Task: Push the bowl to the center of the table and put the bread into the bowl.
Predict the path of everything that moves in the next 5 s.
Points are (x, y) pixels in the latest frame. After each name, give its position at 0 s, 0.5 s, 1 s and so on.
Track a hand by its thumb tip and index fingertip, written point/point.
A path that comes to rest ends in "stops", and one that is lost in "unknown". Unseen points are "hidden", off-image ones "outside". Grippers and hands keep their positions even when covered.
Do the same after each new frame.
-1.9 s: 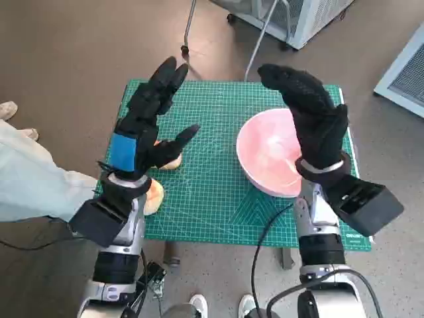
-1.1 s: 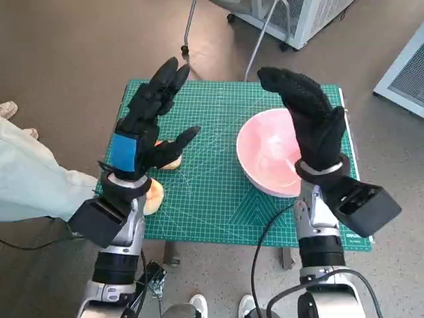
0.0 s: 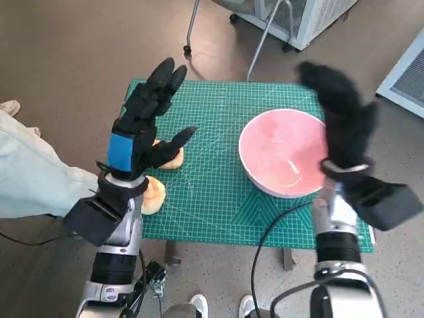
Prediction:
pink bowl: (286, 153) (286, 153) (286, 153) (281, 153) (273, 154) (260, 153) (246, 151) (242, 152) stops
left robot hand: (195, 128)/(185, 67) (192, 128)/(182, 67) (193, 129)/(182, 68) (191, 130)/(180, 70) (188, 132)/(177, 73) (185, 135)/(172, 77) (181, 137)/(167, 80) (171, 140)/(158, 83) (145, 139)/(135, 80) (137, 140)/(140, 82) (148, 146)/(160, 96)
right robot hand: (374, 103)/(300, 67) (421, 107)/(371, 66) (409, 117)/(372, 95) (387, 121)/(356, 106) (367, 121)/(339, 111) (351, 113)/(322, 104) (339, 104)/(308, 96) (336, 94)/(306, 86) (345, 77)/(309, 61) (339, 82)/(264, 52) (339, 97)/(254, 62)

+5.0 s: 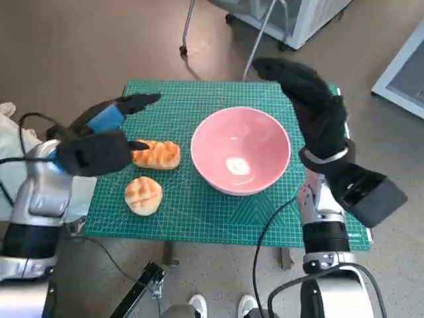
oblong bread loaf: (156, 154) (156, 154) hidden hidden hidden hidden (215, 87) (231, 132) (235, 168) (229, 165) (256, 161)
left robot hand: (148, 146)/(160, 96) (151, 159)/(167, 123) (157, 163)/(169, 129) (165, 162)/(175, 129) (179, 139)/(194, 102) (193, 116)/(213, 75) (207, 105)/(233, 61) (216, 142)/(255, 99) (218, 165)/(265, 117) (198, 165)/(242, 108) (141, 187)/(182, 125)
right robot hand: (339, 97)/(254, 62) (340, 97)/(256, 62) (338, 99)/(256, 65) (337, 102)/(256, 67) (337, 103)/(257, 69) (338, 105)/(257, 70) (339, 107)/(258, 72) (344, 108)/(262, 73) (349, 109)/(267, 72) (354, 112)/(269, 73) (359, 114)/(272, 72)

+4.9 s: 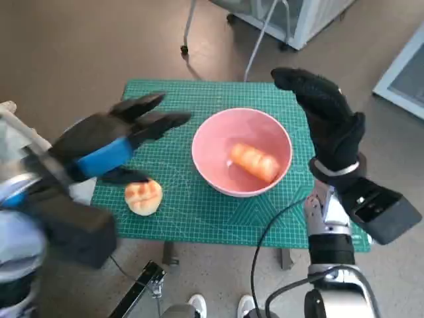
oblong bread loaf: (254, 162) (264, 157) (254, 164) (248, 168) stops
round bread bun: (144, 196) (144, 196) (144, 196) (145, 194) (145, 188) (135, 180) (138, 163) (173, 150) (209, 137) (220, 138) (220, 145)
left robot hand: (148, 178)/(190, 116) (111, 220)/(150, 160) (124, 222)/(162, 172) (137, 219)/(170, 178) (143, 208)/(169, 174) (134, 198)/(157, 169) (136, 180)/(160, 150) (168, 167)/(198, 136) (200, 154)/(235, 122) (218, 149)/(255, 107) (228, 135)/(250, 79)
right robot hand: (360, 114)/(273, 72) (356, 115)/(268, 74) (357, 112)/(269, 72) (358, 110)/(270, 72) (359, 111)/(271, 72) (360, 111)/(272, 73) (360, 111)/(272, 73) (359, 109)/(270, 71) (357, 107)/(269, 70) (362, 106)/(273, 67) (371, 107)/(282, 64)

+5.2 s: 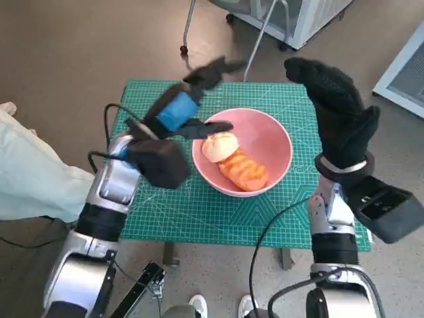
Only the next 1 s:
left robot hand: (232, 126)/(245, 64) (225, 122)/(212, 45) (211, 123)/(193, 44)
right robot hand: (375, 108)/(287, 62) (373, 95)/(288, 46) (363, 93)/(281, 43)

